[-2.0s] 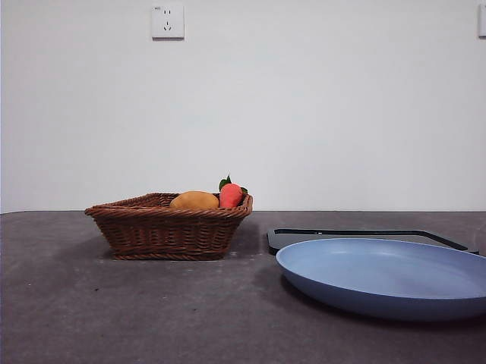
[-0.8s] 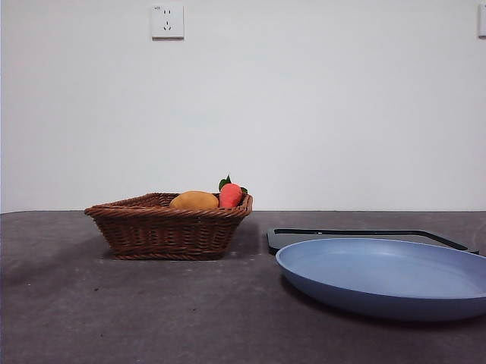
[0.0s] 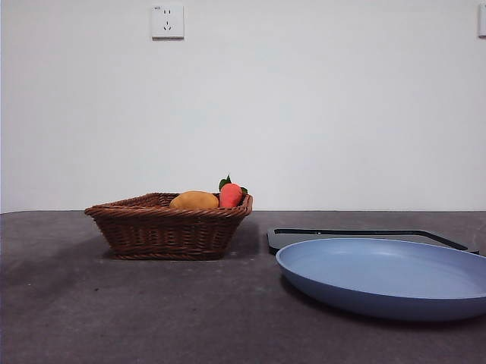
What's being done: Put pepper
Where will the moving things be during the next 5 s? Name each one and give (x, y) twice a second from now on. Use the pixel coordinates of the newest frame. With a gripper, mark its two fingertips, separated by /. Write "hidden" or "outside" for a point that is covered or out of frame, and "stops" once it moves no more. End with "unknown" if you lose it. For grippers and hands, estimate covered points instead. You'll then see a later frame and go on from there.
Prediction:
blue plate: (392, 278) (392, 278) (392, 278) (392, 278) (392, 278) (391, 266) (397, 136) (406, 57) (413, 29) (415, 31) (414, 35)
left gripper: outside outside outside outside outside outside (44, 81)/(88, 42) (143, 142)/(190, 129) (164, 208)/(212, 206) (164, 227)/(206, 225) (172, 217)/(193, 217)
right gripper: outside outside (475, 151)/(484, 154) (450, 237)/(484, 240) (455, 267)/(484, 271) (469, 257)/(482, 263) (484, 120)/(484, 127) outside outside outside outside

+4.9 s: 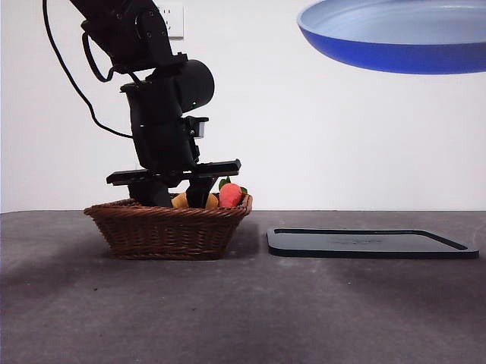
blue plate: (415, 33) (411, 44) (387, 142) (373, 168) (371, 168) (369, 166) (374, 182) (365, 210) (359, 227) (360, 233) (360, 233)
green pepper: hidden (181, 195) (217, 81) (311, 123) (355, 148) (360, 152) (367, 173) (360, 205) (355, 222) (356, 227) (356, 227)
left gripper: (172, 226)/(193, 224) (173, 193)/(195, 197) (203, 78)/(235, 84) (296, 119)/(332, 130) (335, 147)/(375, 158) (334, 119)/(377, 114) outside outside outside outside outside
right gripper: outside outside (465, 148)/(477, 155) (456, 156)/(467, 163) (454, 156)/(465, 163) (453, 153)/(464, 160) (452, 172)/(463, 176) (432, 205)/(441, 206) (418, 221)/(434, 227) (429, 158)/(454, 169) (446, 71)/(475, 83)

